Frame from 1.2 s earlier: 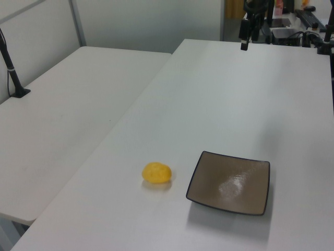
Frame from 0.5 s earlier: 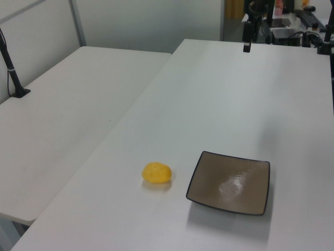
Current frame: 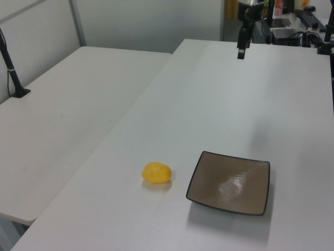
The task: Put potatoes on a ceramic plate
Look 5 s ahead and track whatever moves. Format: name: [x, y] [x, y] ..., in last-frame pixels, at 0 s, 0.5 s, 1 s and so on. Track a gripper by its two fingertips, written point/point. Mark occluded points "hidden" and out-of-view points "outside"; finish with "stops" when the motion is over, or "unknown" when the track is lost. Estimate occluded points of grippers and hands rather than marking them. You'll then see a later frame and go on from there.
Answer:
yellow potato: [157, 173] [157, 173] [157, 173] [157, 173] [157, 173] [157, 173] [156, 169] [154, 164] [166, 149] [199, 146] [223, 157]
gripper: [245, 50]/[240, 60] [216, 71]/[209, 80] [184, 101]/[177, 112] [170, 123]/[162, 135] [162, 143]/[153, 158] [159, 155]/[151, 171] [158, 165]/[152, 180] [155, 163]/[150, 175] [161, 139]/[156, 150] [196, 139]/[193, 151] [223, 152]/[224, 166]

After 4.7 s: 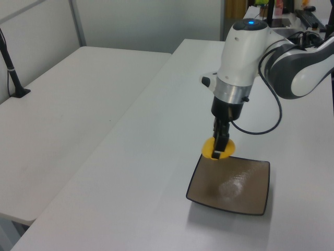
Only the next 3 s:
yellow potato: [219, 149] [227, 165] [223, 181] [232, 182] [235, 180] [229, 189] [233, 185]
gripper: [215, 144]/[215, 157] [224, 159]/[226, 174] [223, 151]/[226, 171] [237, 123]/[238, 141] [246, 77]/[240, 91] [253, 56]/[244, 64] [255, 53]/[245, 60]

